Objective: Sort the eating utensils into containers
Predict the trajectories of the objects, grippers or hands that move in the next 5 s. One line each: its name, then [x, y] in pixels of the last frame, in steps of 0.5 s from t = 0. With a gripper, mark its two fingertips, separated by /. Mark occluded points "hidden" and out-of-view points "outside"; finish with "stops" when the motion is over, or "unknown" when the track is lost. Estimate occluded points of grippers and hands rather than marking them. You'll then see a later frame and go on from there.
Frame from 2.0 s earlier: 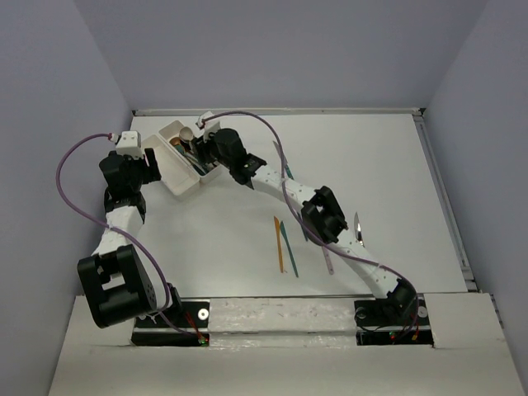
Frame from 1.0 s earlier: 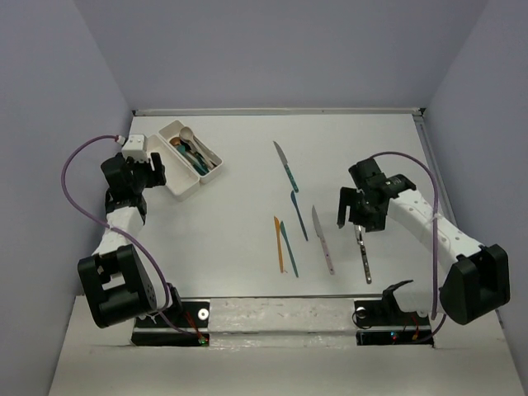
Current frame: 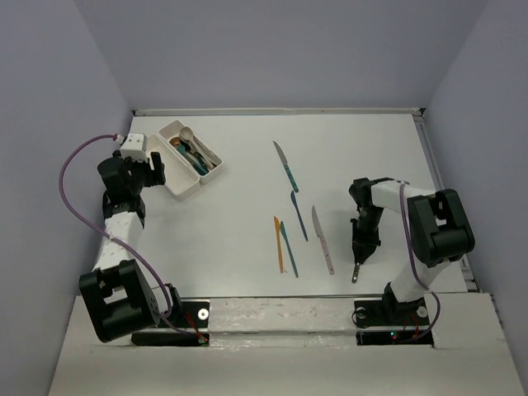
steel knife with dark handle: [362, 248] [362, 224] [305, 147] [177, 134] [178, 151] [173, 163] [167, 171] [163, 174] stops
robot's left gripper: [141, 162]/[163, 164] [136, 162]/[160, 164] [122, 172]/[146, 172] [107, 192]/[131, 187] [107, 190]/[131, 186] [108, 190]/[132, 186] [108, 190]/[132, 186] [116, 186]/[139, 184] [138, 168]/[162, 170] stops
robot's right gripper: [355, 261]/[360, 262] [357, 241]/[360, 241] [307, 166]/[310, 166] [179, 147]/[182, 146] [179, 167]/[181, 166] [176, 181]/[179, 179] [174, 184]/[183, 178] [213, 165]/[230, 154] [318, 242]/[337, 242] [320, 256]/[333, 257] [327, 254]/[327, 254]

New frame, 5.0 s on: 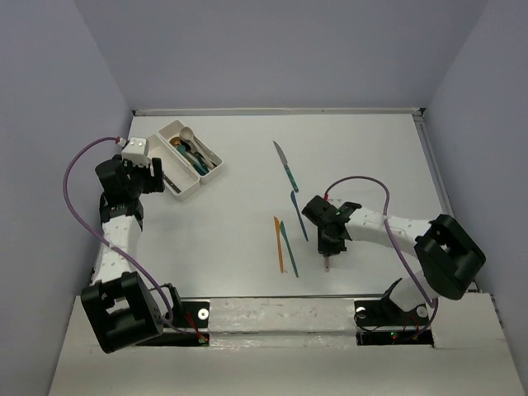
steel knife with pink handle: [325, 236] [278, 175] [214, 149] [205, 150] [200, 151] [158, 157] [164, 155] [170, 165] stops
robot's left gripper: [140, 170]/[163, 172] [187, 146]/[207, 157] [202, 150]/[220, 163] [203, 150]/[213, 155] [208, 152]/[208, 152] [162, 156]/[163, 156] [169, 155]/[169, 155] [163, 165]/[176, 159] [150, 152]/[169, 146] [150, 154]/[170, 149] [152, 148]/[172, 146]
robot's right gripper: [327, 254]/[327, 254] [279, 191]/[279, 191] [217, 169]/[218, 168] [210, 173]/[210, 173] [203, 178]/[215, 170] [231, 189]/[253, 179] [255, 193]/[278, 186] [284, 182]/[307, 180] [294, 202]/[311, 200] [297, 225]/[307, 222] [300, 223]/[300, 223]

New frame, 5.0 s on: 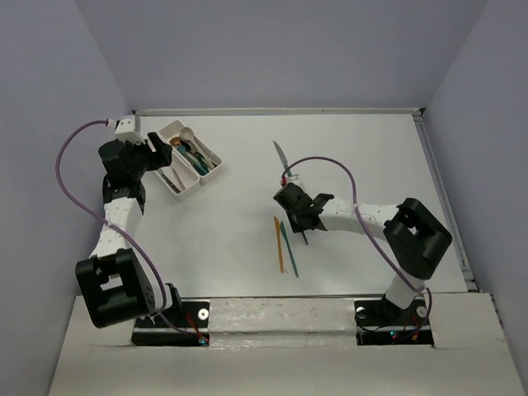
blue plastic knife: [298, 219] [262, 172] [234, 165] [227, 164] [177, 154] [163, 156] [166, 168] [167, 173] stops
steel knife with teal handle: [285, 166] [285, 166] [285, 166] [285, 166] [285, 166] [285, 166] [285, 166] [281, 164] [267, 153] [237, 147] [230, 146]
robot's left gripper: [153, 148]/[172, 146] [218, 155]/[236, 168] [222, 154]/[237, 163] [233, 159]/[233, 159] [180, 148]/[180, 148] [163, 149]/[163, 149] [160, 159]/[170, 154] [150, 147]/[162, 142] [218, 146]/[234, 153] [227, 151]/[242, 159] [237, 156]/[237, 156]
robot's right gripper: [300, 223]/[300, 223] [259, 175]/[259, 175] [237, 174]/[237, 174] [228, 176]/[228, 176] [224, 179]/[238, 171] [274, 169]/[294, 166] [282, 182]/[302, 178] [290, 179]/[290, 179] [271, 168]/[271, 168] [239, 169]/[239, 169] [233, 170]/[233, 170]

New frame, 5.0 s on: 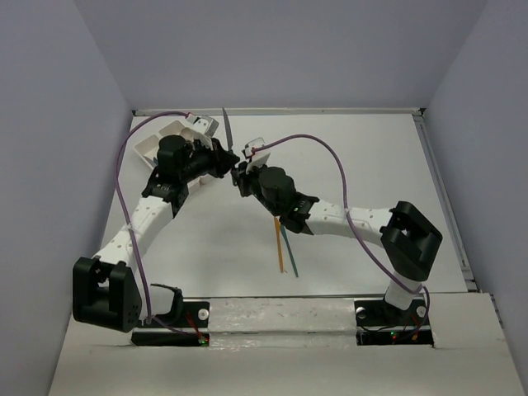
steel knife with teal handle: [230, 146] [182, 148] [165, 152] [171, 162] [173, 168] [173, 168] hidden hidden hidden [173, 168] [173, 168]
teal plastic knife: [289, 248] [289, 248] [289, 248] [289, 248] [289, 248] [279, 223] [253, 166] [227, 161] [211, 163] [165, 157] [166, 161]
robot's left gripper: [237, 156]/[237, 156] [167, 151]/[168, 151] [173, 156]/[173, 156] [167, 165]/[178, 160] [152, 146]/[167, 142] [174, 149]/[190, 151] [224, 160]/[238, 172] [222, 156]/[235, 165] [232, 159]/[232, 159] [171, 155]/[171, 155] [168, 158]/[171, 157]
robot's right gripper: [233, 170]/[233, 170] [243, 198]/[266, 188] [275, 227]/[297, 221] [290, 255]/[307, 250] [290, 263]/[299, 260] [301, 246]/[301, 246] [257, 178]/[257, 178] [231, 174]/[231, 174] [227, 176]/[227, 176] [244, 208]/[268, 194] [268, 246]/[289, 235]

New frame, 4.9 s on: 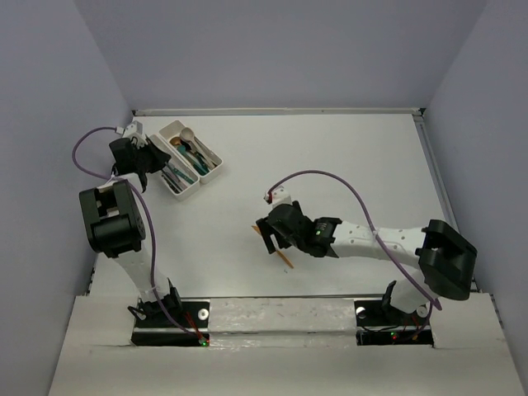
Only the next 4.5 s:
teal plastic knife: [164, 159] [172, 167] [172, 167] hidden hidden hidden [172, 167] stops
orange plastic knife: [272, 246] [272, 246] [275, 243] [255, 200] [227, 175] [217, 175] [164, 159] [171, 163] [170, 173] [170, 173]
robot's left gripper: [169, 156]/[170, 155] [157, 160]/[171, 153] [149, 143]/[166, 140] [201, 158]/[218, 166] [215, 166]/[230, 177] [225, 170]/[225, 170] [169, 154]/[169, 154] [166, 154]/[171, 152] [142, 146]/[161, 136] [100, 164]/[132, 162]
robot's right gripper: [266, 239]/[288, 227] [275, 261]/[293, 251] [279, 252]/[279, 252] [267, 211]/[267, 211] [232, 187]/[232, 187] [223, 189]/[223, 189] [228, 206]/[245, 196] [265, 217]/[283, 210] [308, 200]/[331, 199] [362, 193]/[384, 203]

